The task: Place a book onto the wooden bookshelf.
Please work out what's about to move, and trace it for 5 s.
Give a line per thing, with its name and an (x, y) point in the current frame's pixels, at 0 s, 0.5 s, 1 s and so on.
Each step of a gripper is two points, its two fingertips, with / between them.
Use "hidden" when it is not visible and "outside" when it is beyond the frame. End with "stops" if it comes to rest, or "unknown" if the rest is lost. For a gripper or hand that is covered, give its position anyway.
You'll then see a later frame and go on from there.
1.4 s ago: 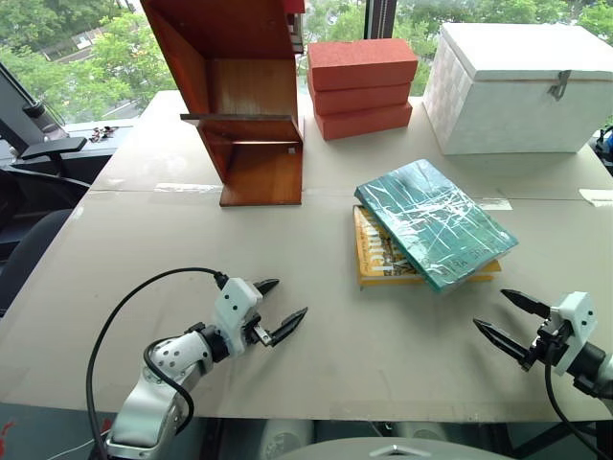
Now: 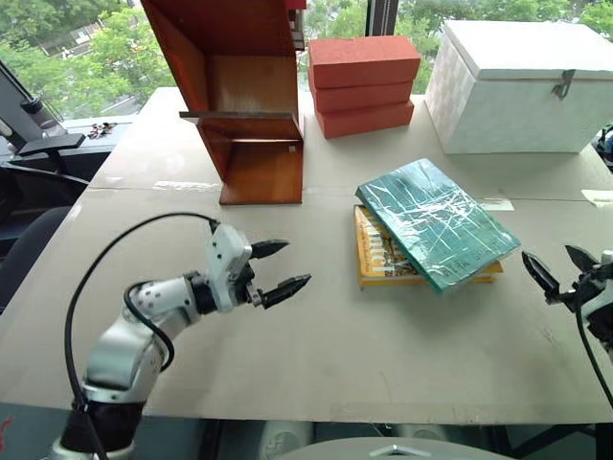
teal plastic-wrapped book: (434, 222) (434, 222) (434, 222) (405, 222) (380, 219) (384, 220) (386, 220) (387, 201) (445, 97) (375, 64) (297, 83)
left gripper: (289, 242)/(311, 276) (285, 206)/(298, 253) (267, 203)/(279, 254) (260, 210)/(273, 260) (261, 215)/(273, 264) (312, 238)/(311, 255) (354, 234)/(347, 245) (354, 230)/(349, 237) (372, 158)/(367, 157) (329, 84)/(327, 74) (274, 91)/(272, 79)
right gripper: (565, 245)/(522, 252) (537, 206)/(522, 206) (503, 200)/(497, 200) (454, 212)/(449, 214) (430, 220)/(426, 223) (483, 224)/(466, 253) (521, 266)/(498, 313) (537, 248)/(511, 291) (548, 187)/(529, 224) (534, 140)/(526, 170) (520, 133)/(515, 162)

